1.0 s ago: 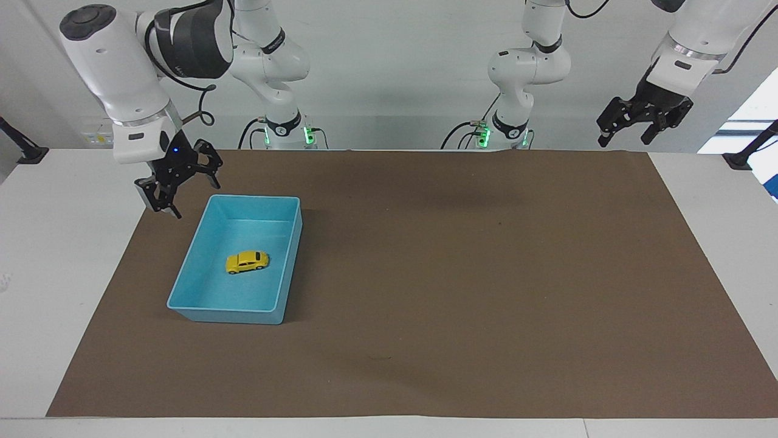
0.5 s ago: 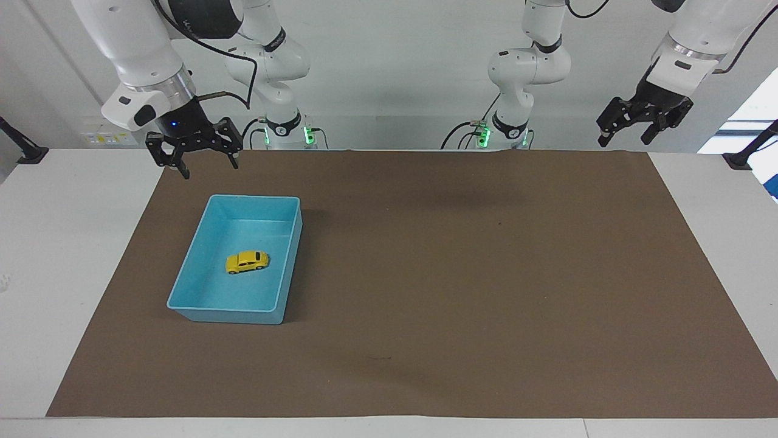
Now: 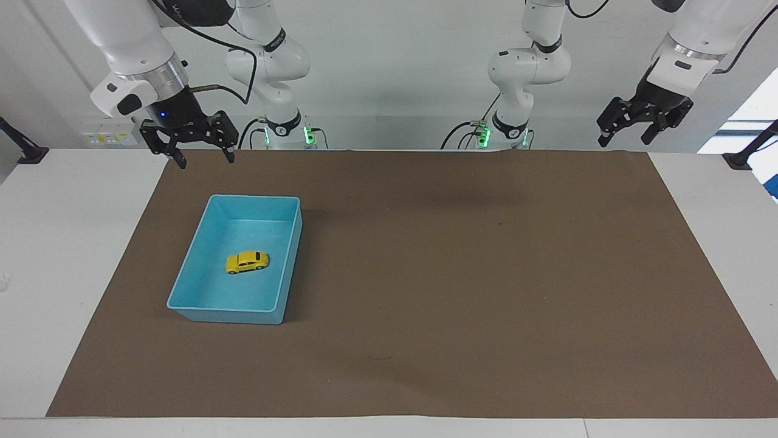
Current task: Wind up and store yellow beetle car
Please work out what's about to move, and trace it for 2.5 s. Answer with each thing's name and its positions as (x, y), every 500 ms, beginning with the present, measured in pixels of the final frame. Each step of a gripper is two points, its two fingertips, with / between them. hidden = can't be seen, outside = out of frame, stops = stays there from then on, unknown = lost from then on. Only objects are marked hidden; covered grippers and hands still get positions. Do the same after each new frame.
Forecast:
robot's right gripper: (184, 163)/(229, 159) (167, 151)/(213, 150) (175, 148)/(220, 150) stops

